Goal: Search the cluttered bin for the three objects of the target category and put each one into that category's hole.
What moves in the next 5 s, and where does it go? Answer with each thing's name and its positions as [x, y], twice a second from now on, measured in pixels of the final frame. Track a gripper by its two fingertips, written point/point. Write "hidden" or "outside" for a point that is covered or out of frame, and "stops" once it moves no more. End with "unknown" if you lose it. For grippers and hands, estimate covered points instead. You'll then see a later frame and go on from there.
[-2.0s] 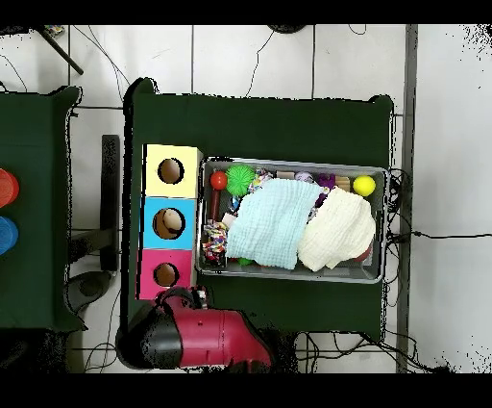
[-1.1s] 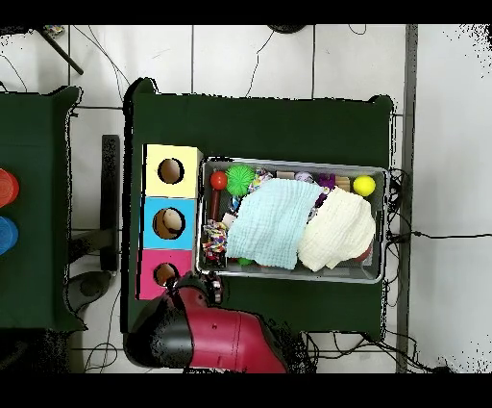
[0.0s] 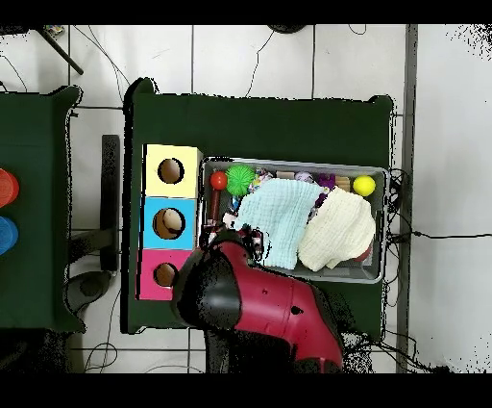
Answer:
gripper: [233, 224]/[252, 225] [267, 218]/[285, 222] [294, 222]/[311, 227] [288, 224]/[304, 229] [281, 225]/[297, 229] [280, 226]/[297, 230] [285, 226]/[302, 231] [323, 221]/[338, 228] [364, 225]/[377, 234] [361, 221]/[375, 228] [344, 210]/[358, 215]

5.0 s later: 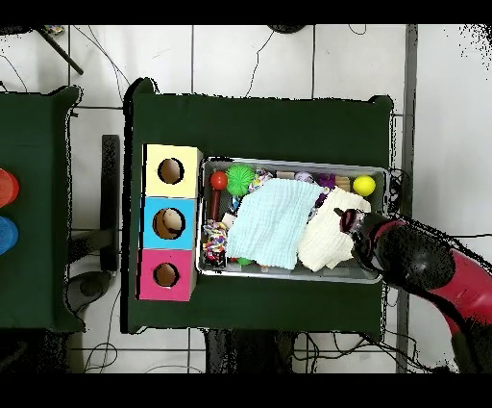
gripper: [344, 211]/[359, 215] [327, 206]/[341, 208] [312, 206]/[325, 205] [318, 201]/[331, 200] [329, 195]/[342, 194] [338, 190]/[352, 189] [340, 187]/[354, 187] [342, 178]/[356, 178] [340, 173]/[354, 173] [338, 178]/[352, 178] [352, 181]/[367, 183]

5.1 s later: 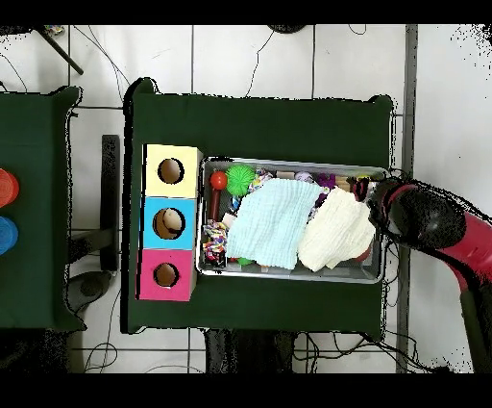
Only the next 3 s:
gripper: [358, 180]/[373, 182] [373, 175]/[388, 178] [380, 167]/[394, 170] [382, 165]/[396, 169] [389, 164]/[403, 168] [401, 166]/[416, 170] [412, 163]/[429, 167]

